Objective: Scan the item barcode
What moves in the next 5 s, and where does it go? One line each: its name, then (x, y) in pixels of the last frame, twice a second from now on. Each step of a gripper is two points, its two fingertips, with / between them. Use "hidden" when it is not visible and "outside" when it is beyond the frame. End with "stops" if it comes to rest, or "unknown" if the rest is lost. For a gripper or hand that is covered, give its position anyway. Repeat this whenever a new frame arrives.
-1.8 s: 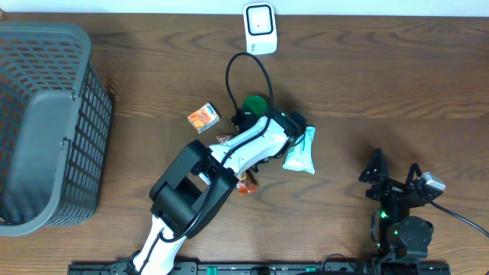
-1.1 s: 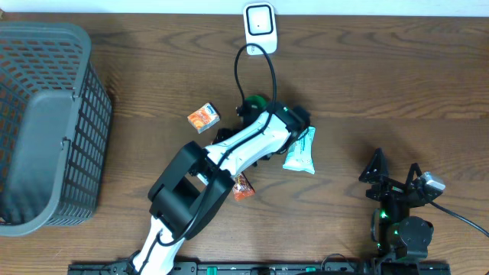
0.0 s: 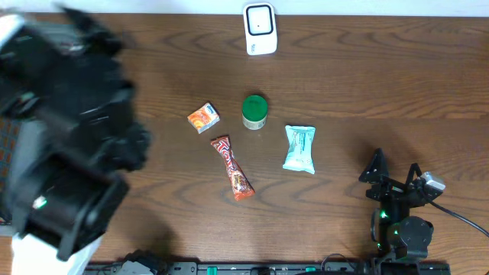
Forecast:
robot's left gripper: outside/(48, 12) outside outside outside outside stops
robot's right gripper: (380, 149)/(413, 163) (380, 149)/(413, 163) (380, 149)/(413, 163) (379, 149)/(409, 162) (337, 164)/(361, 165) (283, 149)/(314, 140) (242, 107)/(279, 99) (242, 91)/(280, 79) (242, 107)/(275, 95) (238, 119)/(267, 103) (239, 125)/(267, 109)

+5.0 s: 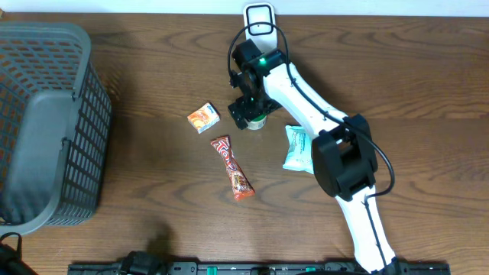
white jar with green lid: (254, 112) (254, 112) (254, 112) (254, 112) (254, 112) (255, 112) (259, 117) (262, 121) (270, 134) (269, 142) (259, 147)
robot's right gripper: (239, 125)/(267, 109) (239, 126)/(267, 111) (243, 130)/(269, 117) (241, 127)/(271, 118) (238, 120)/(271, 119) (240, 119)/(270, 119) (246, 120)/(269, 120) (250, 127)/(272, 129) (256, 141)/(278, 144) (255, 149)/(277, 152) (243, 155)/(265, 157)

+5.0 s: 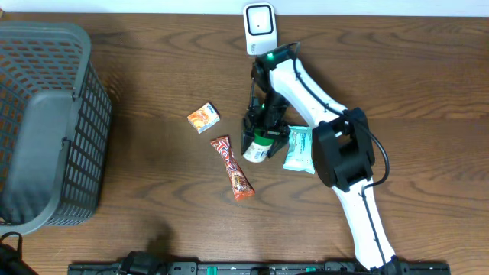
white jar with green lid: (259, 147) (249, 146) (236, 133) (222, 89) (231, 64) hidden hidden hidden hidden hidden hidden
robot's right gripper: (243, 155)/(265, 157) (230, 165)/(252, 167) (220, 134)/(239, 139) (209, 97)/(229, 97) (222, 76)/(250, 68) (232, 22)/(262, 16) (239, 5)/(263, 1) (252, 3)/(274, 1) (249, 9)/(271, 6) (258, 32)/(280, 26) (360, 24)/(391, 22)

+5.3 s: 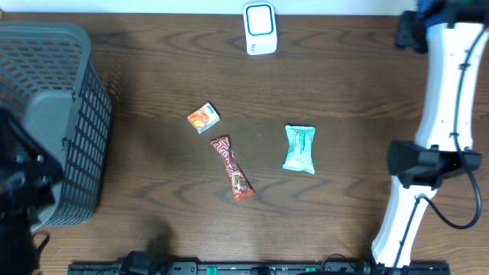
white jar with green lid: hidden (464, 79) (482, 132) (484, 143) (487, 154) hidden hidden hidden (487, 154) stops
robot's left gripper: outside/(5, 109) outside outside outside outside outside outside outside outside outside/(23, 192) outside/(38, 190)
robot's right gripper: (411, 42)/(441, 46) (453, 81)/(480, 91) (474, 130)/outside (475, 149)/outside (485, 128)/outside (454, 84)/(485, 108) (399, 70)/(434, 86) (324, 79)/(360, 83) (280, 127)/(316, 118) (278, 153)/(311, 135) (281, 177)/(308, 156)

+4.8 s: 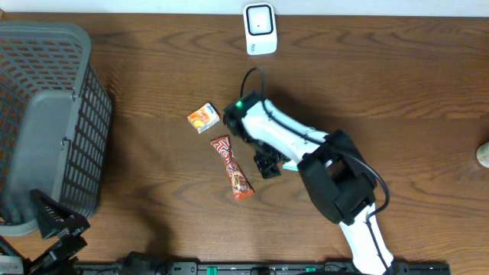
light teal wipes packet: (300, 149) (300, 149) (295, 146) (270, 153) (274, 133) (270, 116) (266, 106) (255, 95) (247, 58) (256, 16) (258, 16)
robot's left gripper: outside/(36, 190) (1, 225)/(48, 190) (22, 230)/(72, 199) (35, 245)/(85, 220) stops
robot's right gripper: (281, 173)/(311, 153) (289, 164)/(308, 150) (300, 164)/(300, 164) (274, 167)/(274, 167) (278, 141)/(278, 141) (274, 122)/(274, 122) (273, 119)/(273, 119) (261, 115)/(261, 115) (251, 75)/(251, 75) (263, 19)/(263, 19) (265, 22)/(265, 22)

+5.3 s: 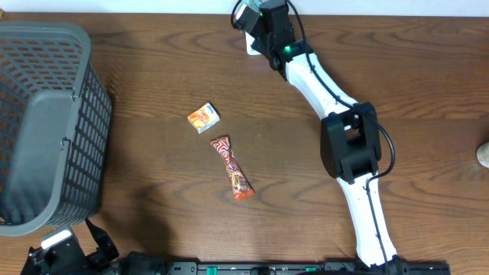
light teal wipes packet: (258, 17) (255, 44) (274, 60) (360, 81) (433, 126) (457, 154) hidden hidden (457, 154) stops
robot's right gripper: (264, 24)/(264, 24) (260, 29)/(260, 29) (276, 64)/(276, 64) (371, 95)/(371, 95) (444, 142)/(444, 142) (437, 143)/(475, 158) (331, 87)/(368, 95) (243, 135)/(279, 124) (217, 168)/(245, 153) (216, 168)/(241, 152) (233, 166)/(236, 164)

